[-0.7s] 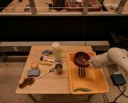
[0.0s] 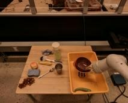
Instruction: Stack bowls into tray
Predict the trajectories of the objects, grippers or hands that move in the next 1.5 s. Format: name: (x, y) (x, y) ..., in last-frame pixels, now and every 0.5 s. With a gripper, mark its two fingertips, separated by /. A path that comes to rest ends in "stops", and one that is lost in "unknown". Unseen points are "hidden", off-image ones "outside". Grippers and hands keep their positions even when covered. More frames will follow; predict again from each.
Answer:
dark brown bowl: (83, 65) (83, 71) (84, 72) (85, 73)
robot's right gripper: (87, 71)/(87, 70) (86, 80)/(84, 75) (89, 83)/(82, 71) (90, 85)/(84, 72)

